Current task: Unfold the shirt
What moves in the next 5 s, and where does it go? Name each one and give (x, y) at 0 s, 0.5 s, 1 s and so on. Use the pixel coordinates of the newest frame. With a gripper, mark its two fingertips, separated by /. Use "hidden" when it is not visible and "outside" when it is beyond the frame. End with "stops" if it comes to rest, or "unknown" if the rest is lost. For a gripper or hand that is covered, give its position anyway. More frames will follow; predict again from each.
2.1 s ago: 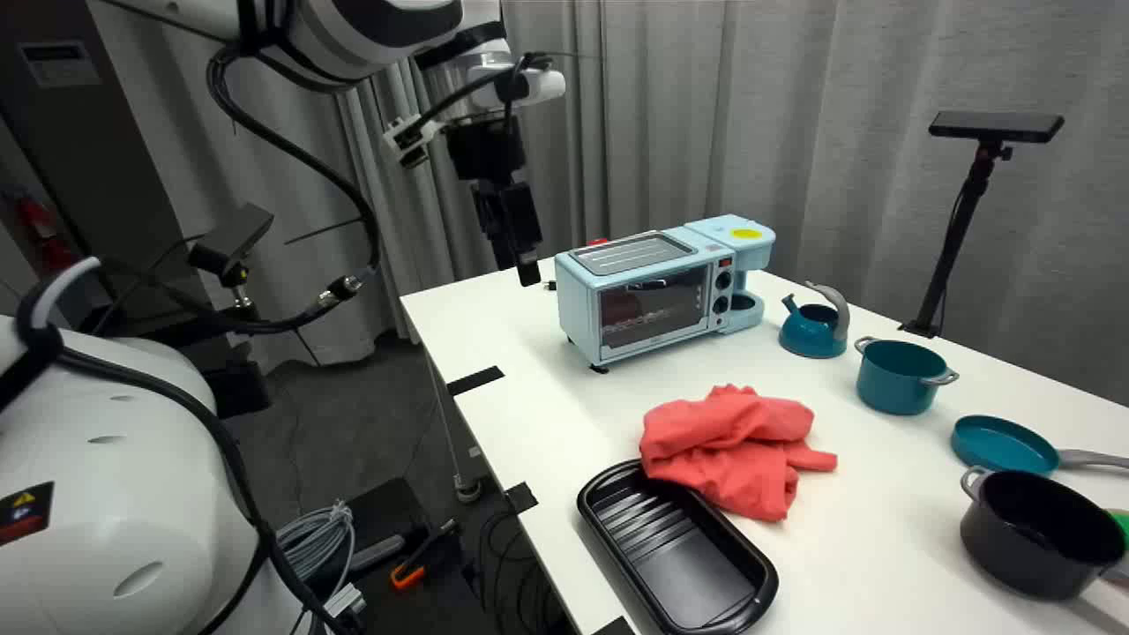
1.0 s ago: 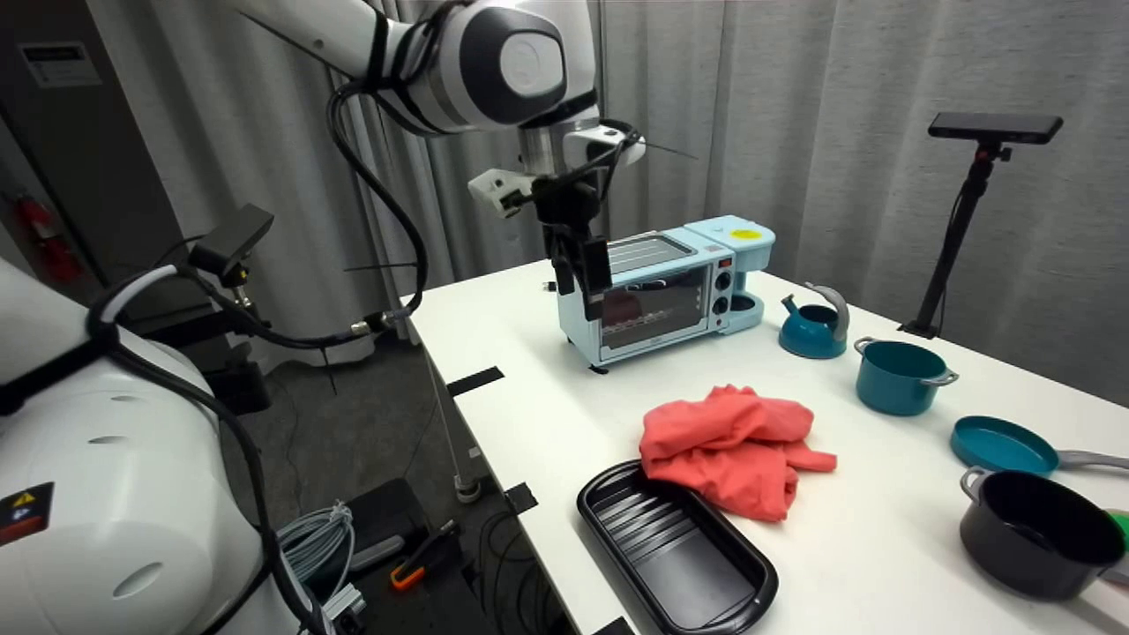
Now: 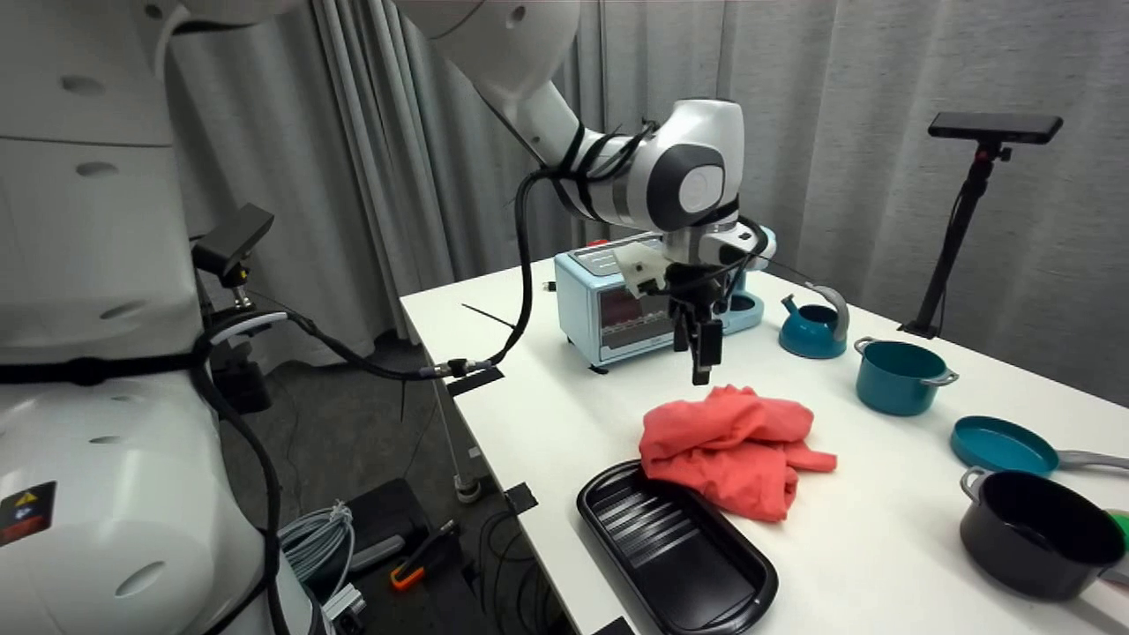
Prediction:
red shirt: (729, 448) (729, 448) (729, 448) (729, 448) (733, 446) (735, 433) (715, 421) (677, 420) (677, 420) (681, 423) (697, 430)
gripper: (700, 382)/(682, 351) (734, 383)/(716, 352) (738, 398)/(720, 365) (733, 431)/(717, 399) (736, 427)/(728, 413) (745, 380)/(742, 377) (683, 349)/(680, 346) (651, 391)/(628, 371) (701, 406)/(665, 376) (691, 432)/(665, 403) (723, 457)/(703, 427)

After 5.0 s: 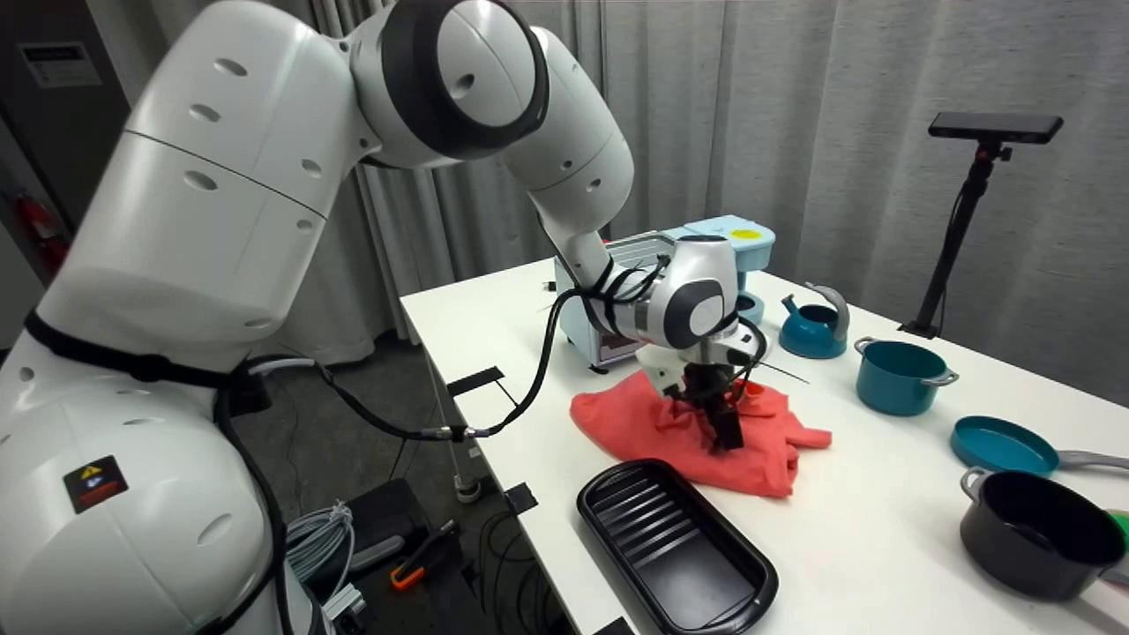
red shirt: (697, 430) (767, 449) (799, 457) (804, 459) (804, 459) (804, 459) (804, 459) (804, 457) (804, 455) (799, 458) (774, 466)
gripper: (723, 457)/(703, 427) (786, 478)/(772, 446) (813, 483)/(804, 451) (833, 433)/(823, 405) (807, 414)/(799, 386) (783, 415)/(777, 392) (785, 404)/(783, 397) (799, 371)/(799, 371) (779, 366)/(779, 365) (665, 409)/(665, 408) (602, 455)/(598, 446)

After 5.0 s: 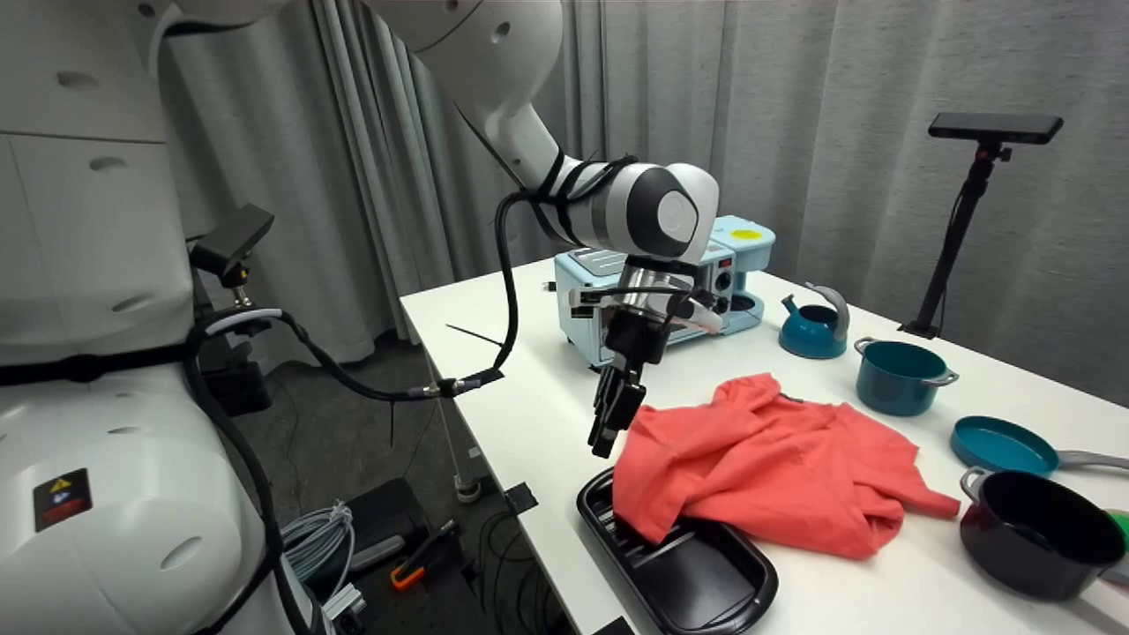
red shirt: (774, 466) (774, 466) (774, 466) (774, 466) (774, 466) (774, 466) (774, 466) (773, 467) (770, 471) (774, 496) (778, 517)
gripper: (602, 455)/(598, 446) (643, 430)/(635, 408) (701, 407)/(697, 380) (760, 429)/(756, 400) (818, 433)/(814, 405) (832, 428)/(830, 414) (833, 416)/(833, 415) (833, 423)/(833, 422) (854, 485)/(853, 484) (851, 626)/(849, 625) outside/(795, 613)

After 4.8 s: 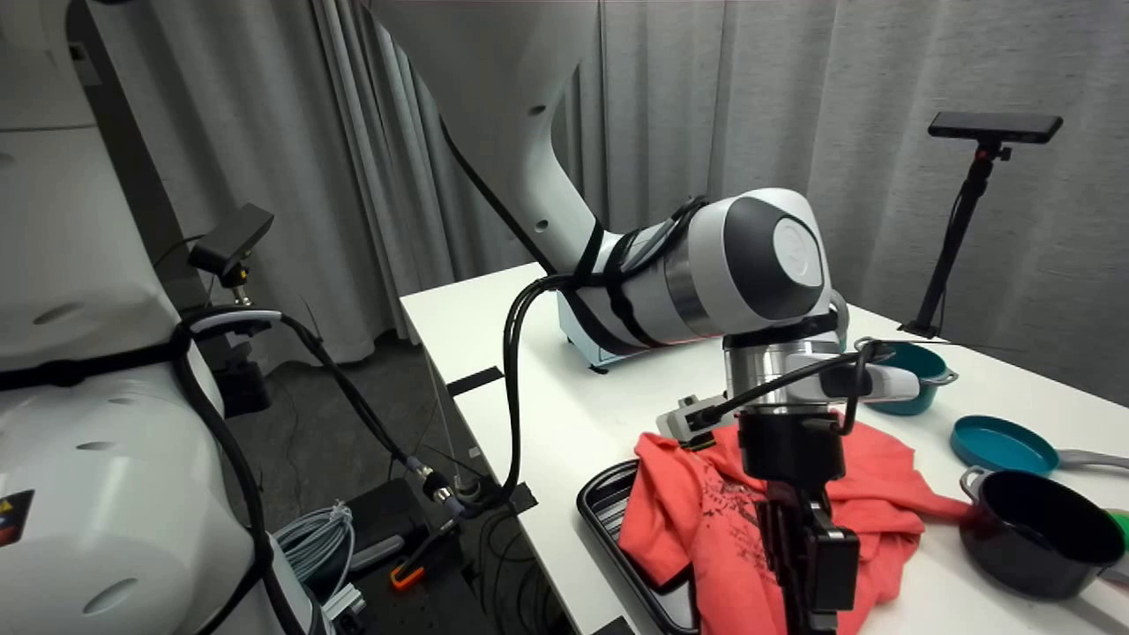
red shirt: (778, 517) (778, 517) (778, 517) (778, 517) (778, 514) (776, 507) (776, 492) (776, 478) stops
gripper: outside (806, 577)/(773, 541) (760, 464)/(748, 423) (753, 446)/(746, 411) (765, 461)/(759, 429) (764, 463)/(762, 434) (768, 437)/(772, 411) (777, 420)/(782, 394) (786, 414)/(790, 389) (824, 382)/(819, 358) (851, 377)/(833, 350)

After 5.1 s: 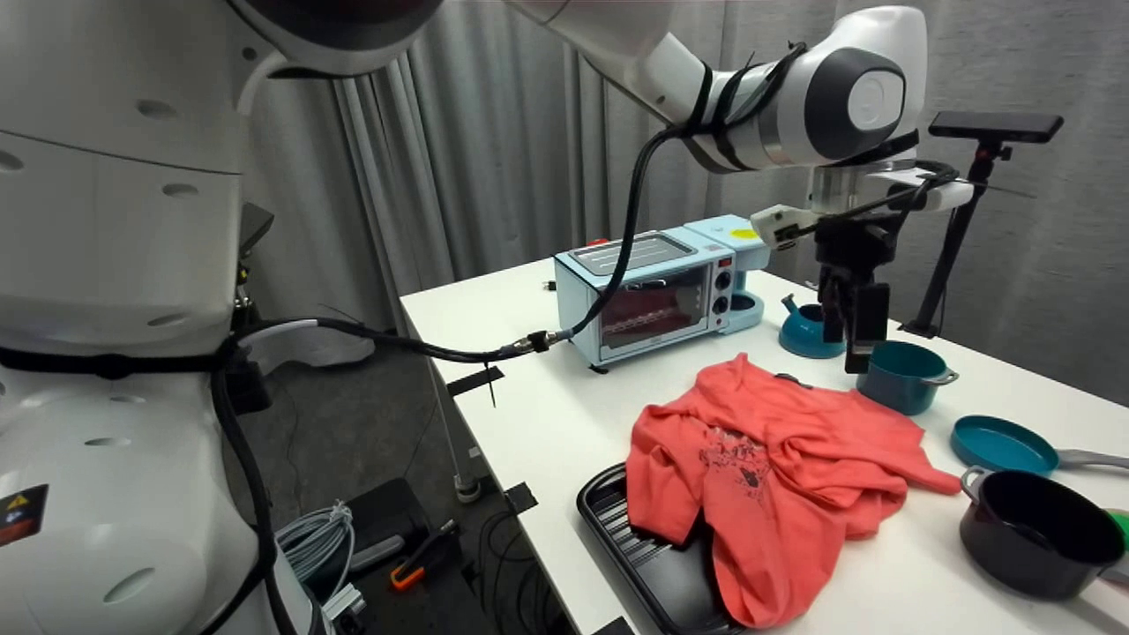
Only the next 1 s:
gripper: (858, 373)/(835, 345) (884, 352)/(847, 316) (890, 346)/(855, 305)

